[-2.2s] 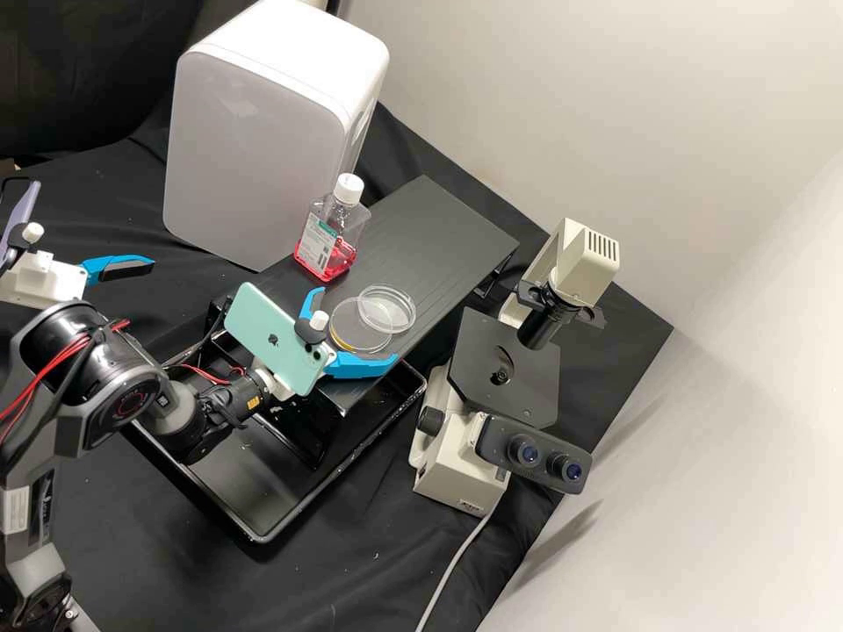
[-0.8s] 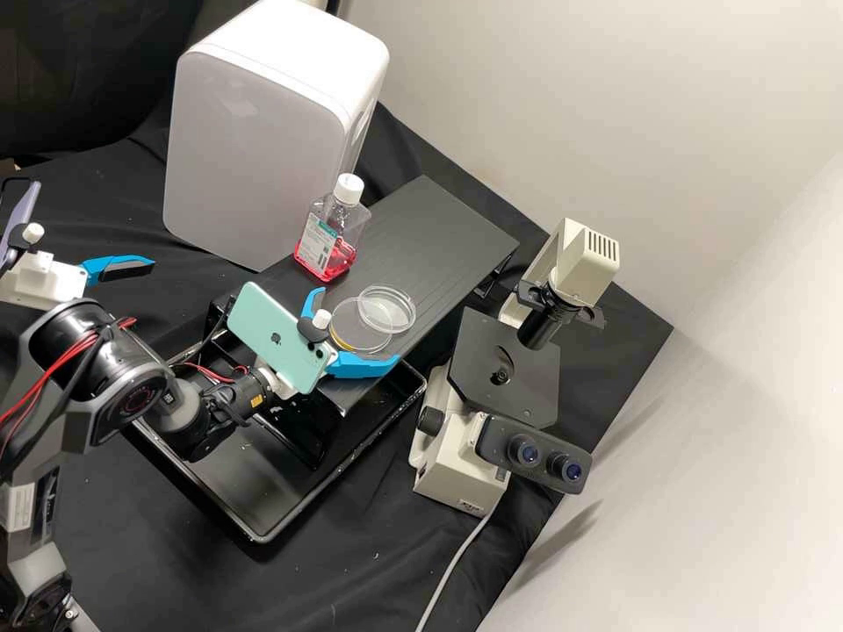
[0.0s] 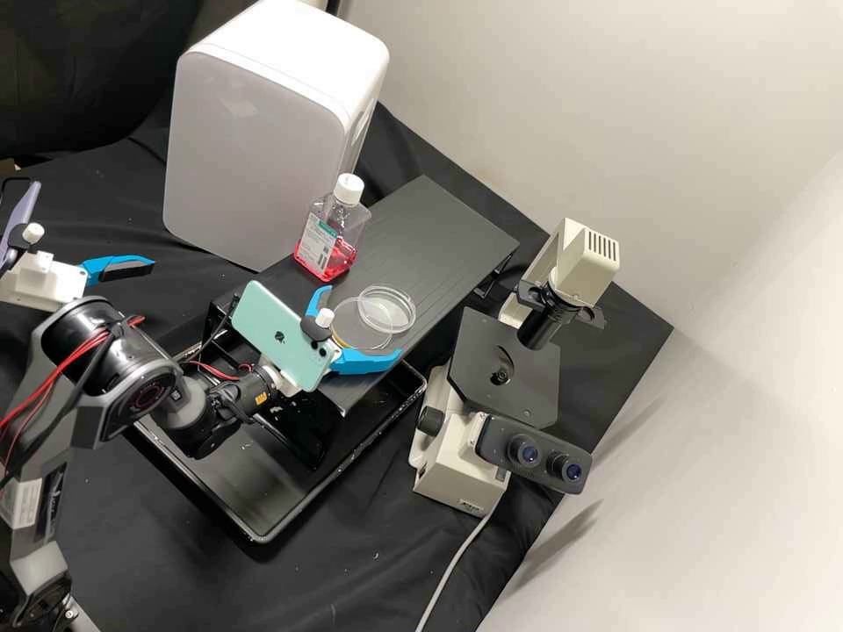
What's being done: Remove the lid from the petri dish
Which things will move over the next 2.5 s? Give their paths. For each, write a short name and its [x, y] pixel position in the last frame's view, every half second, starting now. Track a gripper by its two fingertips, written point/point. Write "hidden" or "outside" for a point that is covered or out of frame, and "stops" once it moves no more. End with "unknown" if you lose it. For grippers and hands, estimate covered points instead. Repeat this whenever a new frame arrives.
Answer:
robot's right gripper: [388, 346]/[338, 300] [389, 346]/[339, 300] [387, 349]/[337, 302] [380, 349]/[330, 302] [387, 361]/[317, 296] [386, 362]/[316, 296]

